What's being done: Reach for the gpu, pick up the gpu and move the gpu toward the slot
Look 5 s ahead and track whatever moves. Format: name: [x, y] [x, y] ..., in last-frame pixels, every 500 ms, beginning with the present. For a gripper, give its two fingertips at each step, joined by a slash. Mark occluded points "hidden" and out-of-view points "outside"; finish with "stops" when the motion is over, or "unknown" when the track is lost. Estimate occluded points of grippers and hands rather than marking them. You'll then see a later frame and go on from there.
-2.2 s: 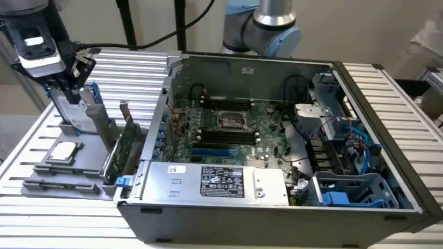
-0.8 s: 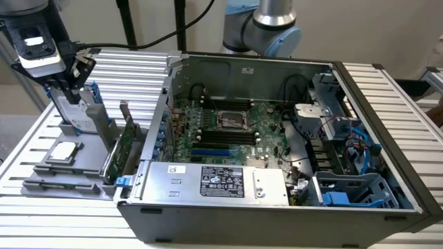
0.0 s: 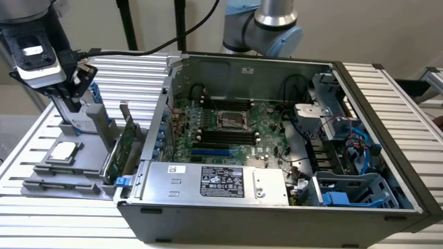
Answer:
gripper: [77, 111]/[77, 111] [87, 115]/[87, 115] [99, 117]/[98, 117] [103, 117]/[102, 117] [103, 116]/[103, 116] [103, 116]/[103, 116] [103, 115]/[103, 115] [105, 115]/[102, 115] [111, 115]/[95, 114] [115, 117]/[94, 117] [115, 122]/[95, 121]

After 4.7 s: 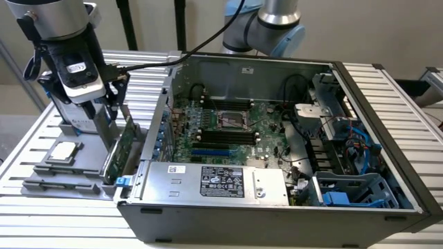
gripper: [115, 119]/[95, 118] [116, 124]/[95, 123] [117, 129]/[96, 128] [118, 133]/[98, 132] [119, 136]/[99, 135] [120, 139]/[101, 138] [121, 142]/[103, 140] [122, 145]/[104, 143] [123, 148]/[105, 146] [123, 151]/[106, 148] [124, 151]/[107, 149]

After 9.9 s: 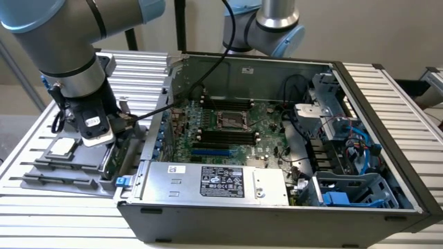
green graphics card: [117, 145] [116, 144] [115, 142] [113, 138] [110, 131] [107, 125] [105, 117] [105, 110] [109, 105] [116, 100] [126, 95]
gripper: [120, 147]/[113, 146] [120, 146]/[113, 146] [119, 143]/[111, 142] [117, 137]/[109, 137] [114, 130]/[106, 130] [111, 123]/[102, 122] [107, 115]/[99, 114] [106, 107]/[97, 106] [112, 99]/[102, 98] [122, 92]/[112, 91] [133, 85]/[123, 84]

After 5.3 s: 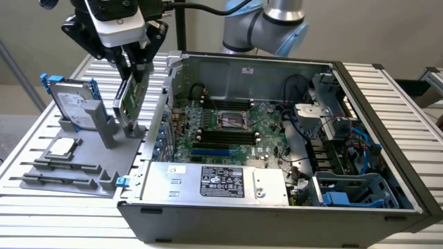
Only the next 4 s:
green graphics card: [133, 92] [146, 88] [160, 88] [174, 89] [187, 91] [201, 92] [216, 94] [231, 97] [244, 100]
gripper: [140, 81]/[130, 80] [154, 77]/[144, 77] [169, 77]/[158, 77] [183, 78]/[173, 77] [197, 79]/[187, 78] [211, 82]/[201, 81] [225, 85]/[215, 84] [238, 88]/[228, 87] [251, 91]/[241, 90]

